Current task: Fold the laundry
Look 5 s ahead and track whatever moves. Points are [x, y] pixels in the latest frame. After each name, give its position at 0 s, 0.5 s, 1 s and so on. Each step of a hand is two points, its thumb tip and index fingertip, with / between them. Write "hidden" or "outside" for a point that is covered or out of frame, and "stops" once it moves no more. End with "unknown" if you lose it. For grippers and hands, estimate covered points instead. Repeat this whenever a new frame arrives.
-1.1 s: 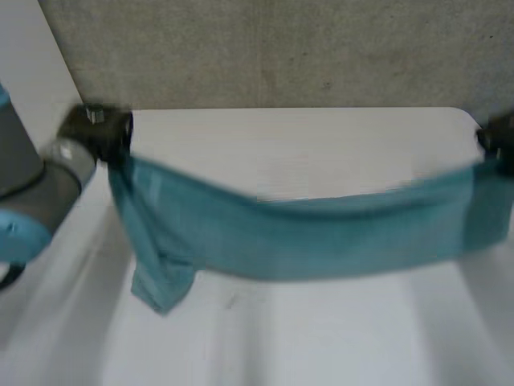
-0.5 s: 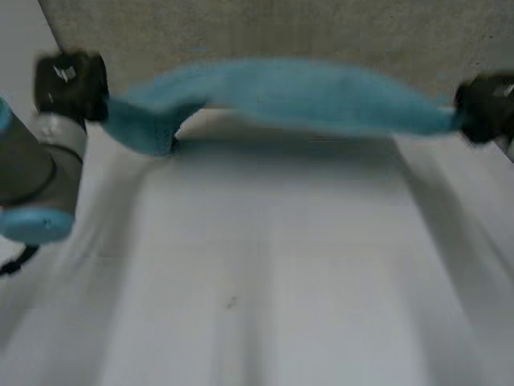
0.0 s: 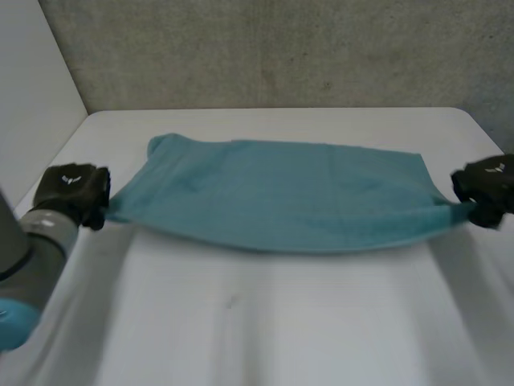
teal towel: [285, 195] [300, 207] [289, 107] [275, 108] [288, 202] [299, 230] [306, 215] [307, 210] [307, 211] [307, 211] [307, 215]
left robot hand: [100, 223]/[108, 211] [88, 217]/[99, 204] [87, 61]/[93, 45] [98, 119]/[105, 103] [110, 228]/[121, 211] [102, 246]/[114, 231] [134, 191]/[143, 174] [153, 165]/[166, 117] [147, 181]/[162, 109] [145, 197]/[157, 122] [143, 198]/[152, 123]
right robot hand: [477, 220]/[465, 203] [509, 216]/[500, 204] [502, 53]/[494, 35] [469, 140]/[458, 122] [484, 233]/[472, 217] [505, 246]/[497, 233] [476, 208]/[466, 189] [489, 161]/[481, 113] [500, 214]/[485, 160] [484, 245]/[471, 209] [407, 239]/[391, 208]

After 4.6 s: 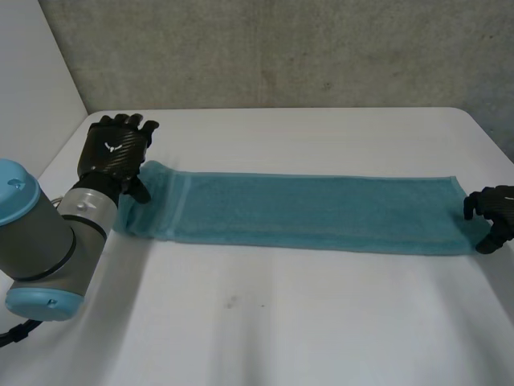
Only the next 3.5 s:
teal towel: [307, 211] [307, 216] [307, 222] [307, 225] [307, 225] [307, 225] [301, 225] [279, 227]
left robot hand: [145, 199]/[156, 125] [142, 198]/[151, 123] [139, 197]/[147, 121] [158, 192]/[170, 115] [208, 196]/[225, 119] [228, 241]/[244, 173] [204, 244]/[221, 170] [169, 230]/[181, 150]
right robot hand: [480, 249]/[467, 217] [388, 236]/[372, 206] [296, 223]/[277, 194] [272, 210]/[251, 168] [346, 211]/[329, 148] [397, 255]/[386, 230] [390, 251]/[378, 220] [330, 191]/[308, 158]

